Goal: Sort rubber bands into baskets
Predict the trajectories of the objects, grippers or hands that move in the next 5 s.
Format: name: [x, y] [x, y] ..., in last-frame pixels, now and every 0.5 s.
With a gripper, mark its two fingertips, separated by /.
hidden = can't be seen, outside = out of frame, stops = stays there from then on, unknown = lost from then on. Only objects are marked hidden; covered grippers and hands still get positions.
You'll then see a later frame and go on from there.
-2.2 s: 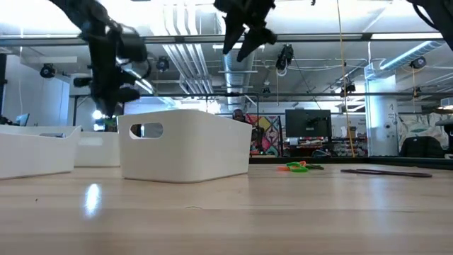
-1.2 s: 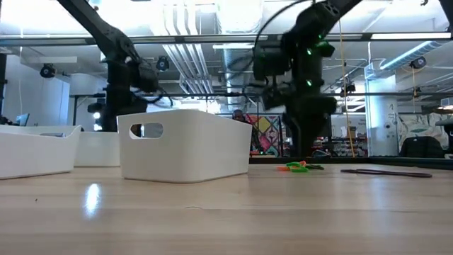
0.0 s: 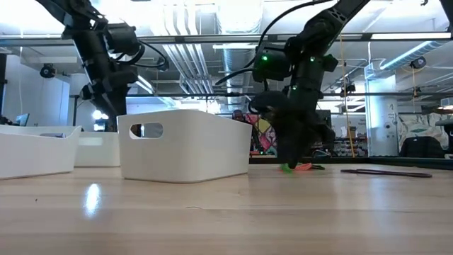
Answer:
robot's left gripper: [116, 122]/[124, 120] [115, 123]/[122, 122] [115, 120]/[123, 118] [144, 107]/[151, 101] [149, 109]/[155, 103] [149, 108]/[155, 102] [151, 107]/[157, 101] [175, 84]/[177, 74] [182, 121]/[186, 114] [187, 152]/[194, 145] [192, 166]/[202, 162]
robot's right gripper: [281, 161]/[289, 165] [277, 176]/[286, 179] [286, 162]/[286, 162] [277, 132]/[279, 133] [278, 157]/[297, 160] [276, 168]/[292, 171] [280, 173]/[282, 174] [234, 135]/[234, 135] [197, 153]/[198, 154] [200, 121]/[214, 129] [233, 61]/[247, 68]

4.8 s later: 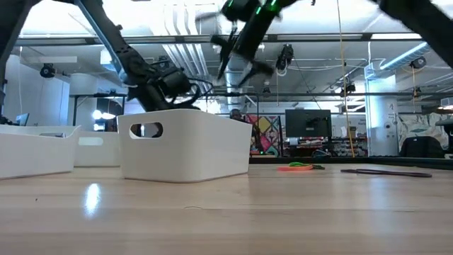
robot's left gripper: [191, 160]/[200, 155] [190, 173]/[198, 170] [182, 164]/[182, 164] [179, 135]/[180, 135] [188, 151]/[187, 149] [189, 153]/[185, 153] [179, 174]/[178, 175] [171, 151]/[171, 151] [119, 126]/[119, 126] [106, 154]/[107, 154] [103, 131]/[113, 132]
robot's right gripper: [219, 82]/[234, 90] [244, 48]/[258, 56] [245, 49]/[259, 56] [247, 51]/[261, 57] [246, 45]/[257, 51] [255, 13]/[264, 21] [251, 45]/[261, 52] [255, 38]/[266, 46] [253, 36]/[263, 45] [259, 31]/[272, 43] [293, 69]/[301, 74]

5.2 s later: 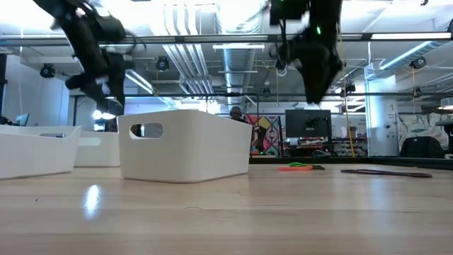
green rubber band: [306, 166] [306, 166] [306, 166] [306, 162] [299, 151] hidden hidden hidden hidden hidden hidden
robot's left gripper: [109, 108]/[123, 104] [133, 60]/[142, 43] [160, 46]/[166, 24] [161, 47]/[168, 25] [175, 51]/[183, 31] [171, 74]/[181, 59] [147, 96]/[155, 87] [136, 116]/[144, 111] [172, 123]/[176, 118] [180, 164]/[192, 160] [184, 168]/[193, 167]
robot's right gripper: [310, 103]/[317, 103] [292, 141]/[300, 142] [295, 164]/[302, 165] [297, 169]/[301, 169] [288, 147]/[288, 147] [238, 112]/[238, 113] [208, 146]/[209, 146] [190, 146]/[195, 148] [204, 92]/[213, 99] [217, 55]/[225, 64] [231, 63]/[239, 70]

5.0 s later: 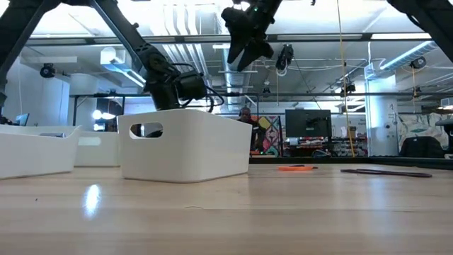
robot's left gripper: [184, 168]/[193, 167] [197, 169]/[197, 169] [169, 120]/[169, 120] [127, 120]/[127, 120] [117, 148]/[118, 148] [120, 118]/[128, 119] [112, 77]/[114, 71] outside outside outside outside
robot's right gripper: [231, 63]/[239, 70] [237, 57]/[245, 64] [244, 42]/[251, 50] [237, 7]/[240, 19] [247, 10]/[250, 23] [255, 25]/[253, 34] [242, 44]/[245, 53] outside outside outside outside

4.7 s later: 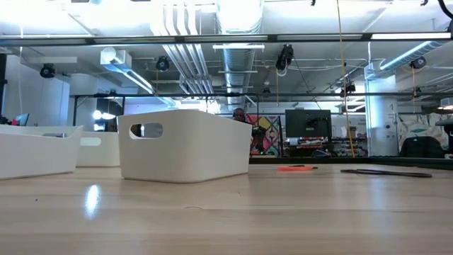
green rubber band: hidden hidden [54, 78] [101, 106] [110, 126] hidden hidden hidden hidden hidden hidden
white plastic basket: [38, 152] [38, 152] [38, 152] [38, 152] [38, 152] [38, 152] [38, 152] [38, 152] [38, 152] [38, 152] [51, 127]
robot's left gripper: outside outside [72, 69]/[72, 69] [106, 103]/[106, 103] [116, 126]/[116, 126] [108, 148]/[111, 149] [125, 110]/[133, 108] [0, 66]/outside outside outside outside

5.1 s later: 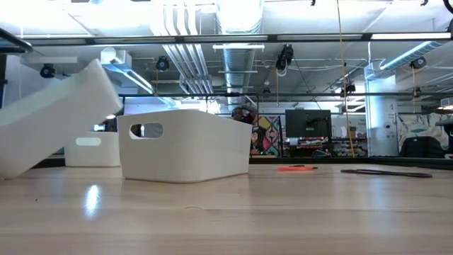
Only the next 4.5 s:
white plastic basket: [54, 120] [64, 137] [65, 151] [65, 151] [65, 151] [65, 151] [64, 150] [67, 148] [76, 147] [81, 147]
robot's left gripper: outside outside [62, 67]/[62, 67] [125, 91]/[125, 91] [106, 128]/[107, 129] [132, 101]/[137, 96] [123, 114]/[123, 114] [78, 129]/[77, 133] [87, 108]/[89, 108] [66, 112]/[64, 109]

